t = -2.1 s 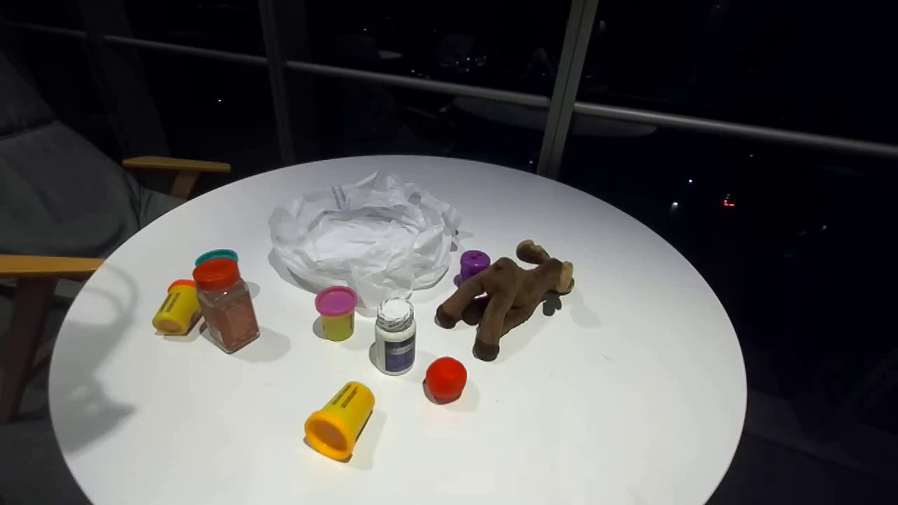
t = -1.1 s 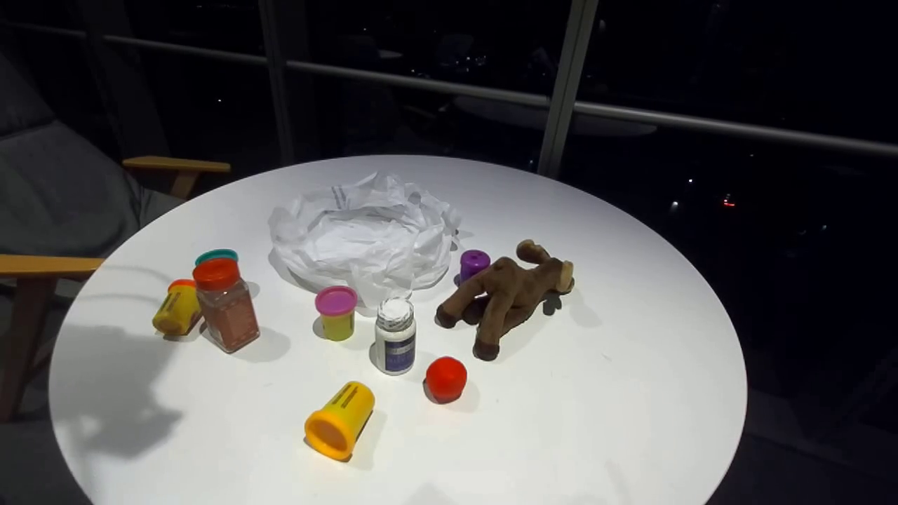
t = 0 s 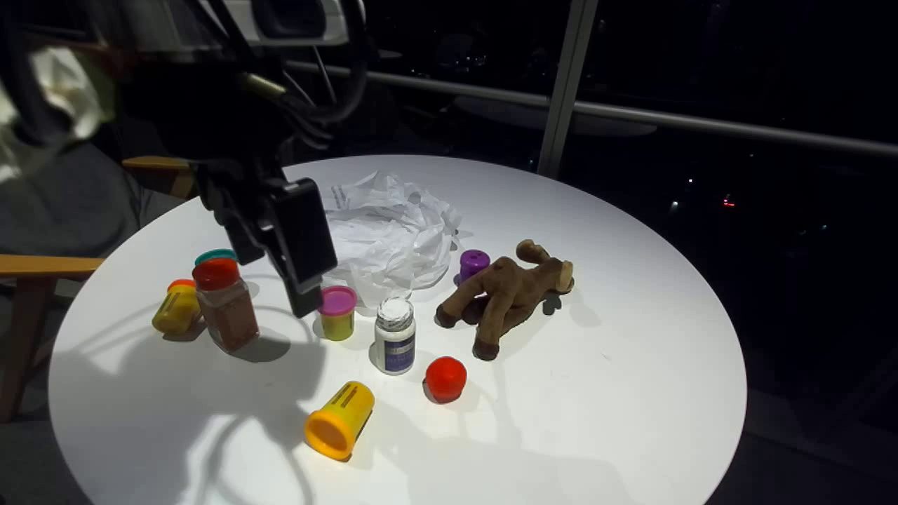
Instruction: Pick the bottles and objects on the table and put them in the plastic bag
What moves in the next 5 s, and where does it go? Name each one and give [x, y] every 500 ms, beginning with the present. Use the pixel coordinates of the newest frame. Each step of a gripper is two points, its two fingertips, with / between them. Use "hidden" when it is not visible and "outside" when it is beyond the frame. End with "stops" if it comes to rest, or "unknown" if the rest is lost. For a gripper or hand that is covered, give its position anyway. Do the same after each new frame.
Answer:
white pill bottle with blue label: [396, 337] [396, 337] [396, 337] [401, 325] [375, 233] [383, 188] [419, 215] [428, 229] [434, 237] stops
gripper: [310, 306]/[255, 262] [372, 342]/[318, 299] [407, 350]/[360, 313] [402, 336]/[380, 319] [373, 207]/[353, 197] [380, 187]/[363, 179] [424, 223]/[409, 214] [427, 236]/[414, 225] [436, 213]/[406, 193] [358, 195]/[329, 177] [220, 260]/[196, 231]

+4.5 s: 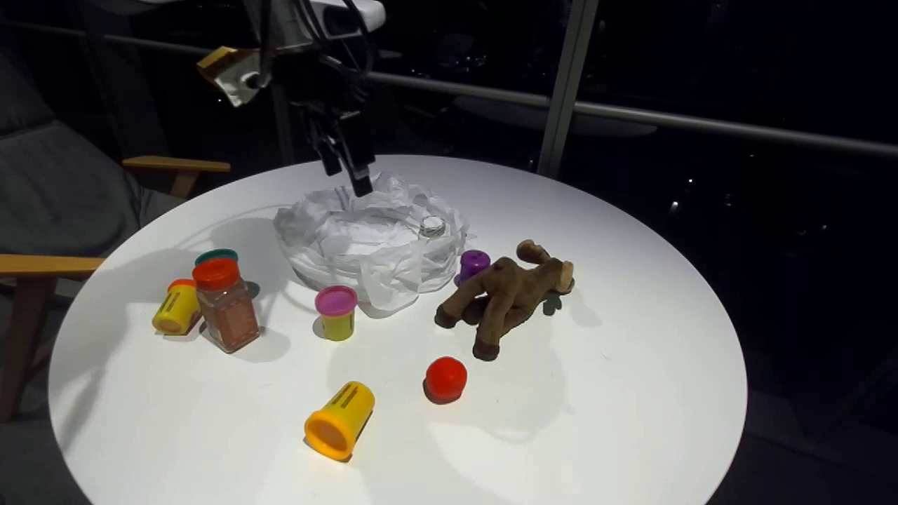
spice jar with red lid: [226, 304] [226, 304] [226, 304] [226, 304] [234, 308] [242, 294] [268, 212] [316, 164] [371, 210] [370, 229] [338, 245]
gripper: [365, 193]/[336, 174] [228, 255]/[204, 227] [189, 295]/[156, 258] [214, 303]/[180, 278] [267, 299]/[217, 279] [251, 306]/[223, 294] [261, 234]/[238, 226] [329, 148]/[312, 141] [383, 215]/[370, 205] [393, 211]/[375, 196] [334, 159]/[309, 142]

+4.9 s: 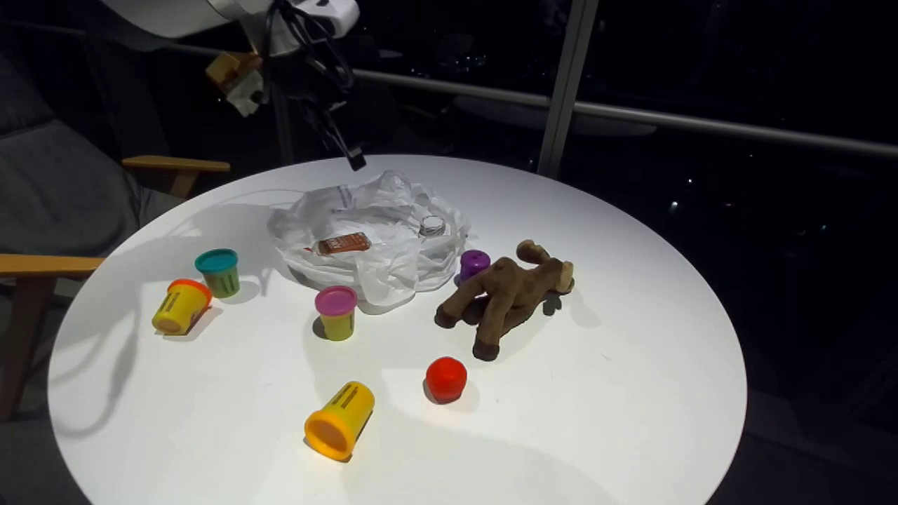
play-dough tub with teal lid: [219, 274] [219, 274] [219, 274] [219, 274] [223, 277] [228, 278] [262, 226] [347, 177] [398, 203] [383, 218] [381, 246]
gripper: [360, 167]/[335, 148] [245, 192]/[223, 176] [149, 271]/[115, 246] [196, 286]/[154, 260] [232, 281]/[191, 258] [237, 277]/[215, 265] [265, 223]/[245, 212] [369, 164]/[350, 154] [416, 209]/[399, 196] [393, 220]/[378, 205] [392, 269]/[379, 253]

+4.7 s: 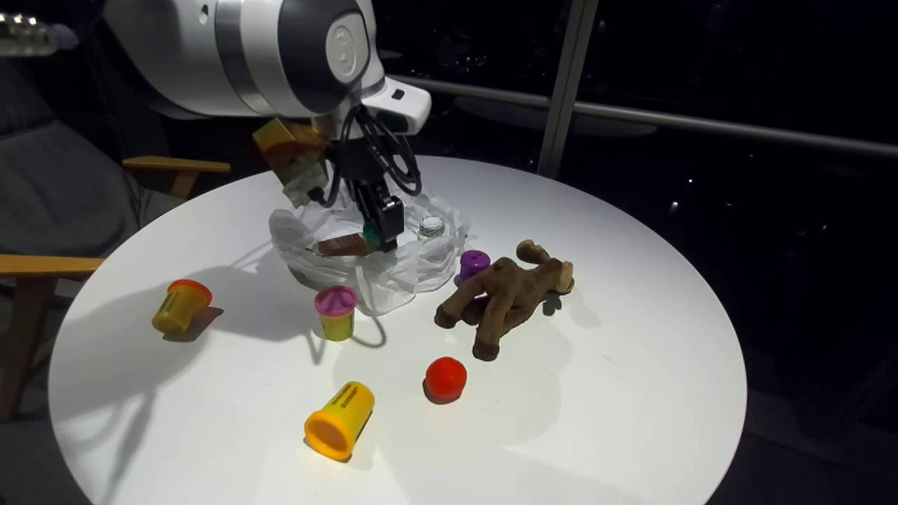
yellow tub with red-orange lid: [181, 307] [181, 307] [181, 307] [181, 307] [181, 307] [181, 307] [181, 307] [189, 299] [246, 251] [348, 202] [405, 209]
gripper: [389, 246]/[375, 230] [392, 268]/[377, 249] [342, 204]/[311, 178] [187, 253]/[138, 230] [135, 315]/[65, 296] [184, 332]/[114, 319] [213, 324]/[147, 316] [208, 314]/[169, 312] [262, 250]/[237, 249] [369, 207]/[350, 203] [423, 211]/[407, 204]

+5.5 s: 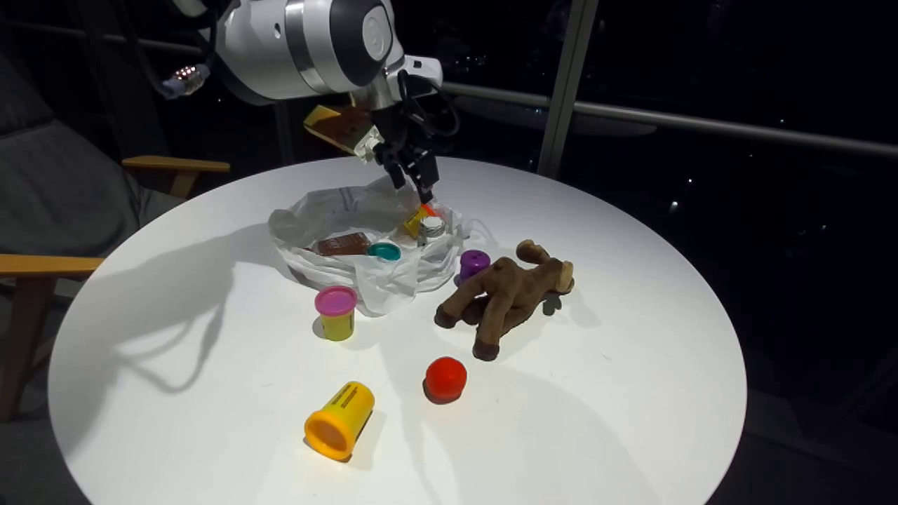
yellow tub with pink lid: [335, 313] [335, 313] [335, 313] [335, 313] [335, 313] [335, 314] [338, 303] [349, 224] [363, 196] [387, 220] [394, 229]
gripper: [426, 200]/[402, 188] [425, 189]/[395, 172] [386, 183]/[355, 167] [337, 275]/[306, 242] [344, 321]/[307, 285] [351, 328]/[313, 294] [344, 303]/[324, 287] [357, 226]/[336, 214] [369, 196]/[349, 185] [393, 225]/[376, 212] [399, 234]/[383, 221]

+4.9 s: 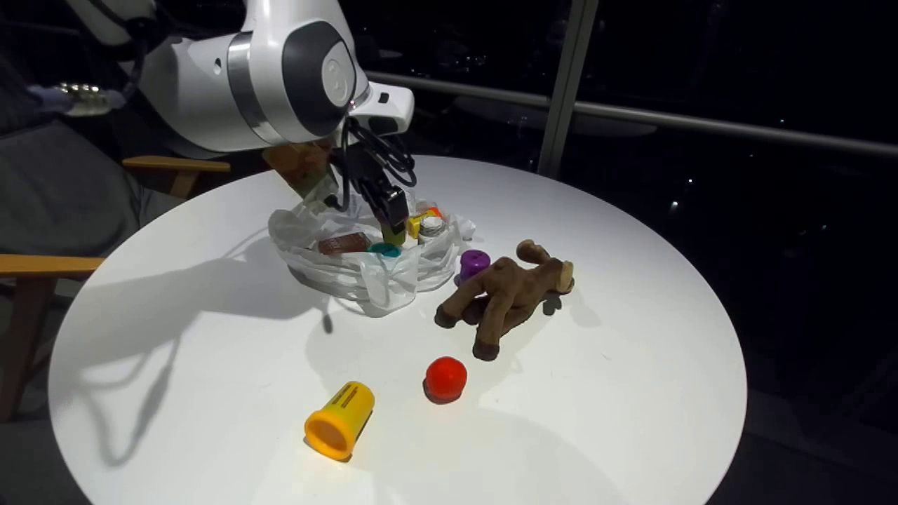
gripper: [397, 229]/[381, 217] [406, 235]/[383, 216] [411, 185]/[381, 161] [434, 173]/[394, 151] [369, 306]/[308, 267] [380, 359]/[311, 321] [359, 438]/[285, 402] [371, 475]/[288, 445] [359, 489]/[275, 459] [351, 455]/[274, 423] [349, 433]/[310, 418]

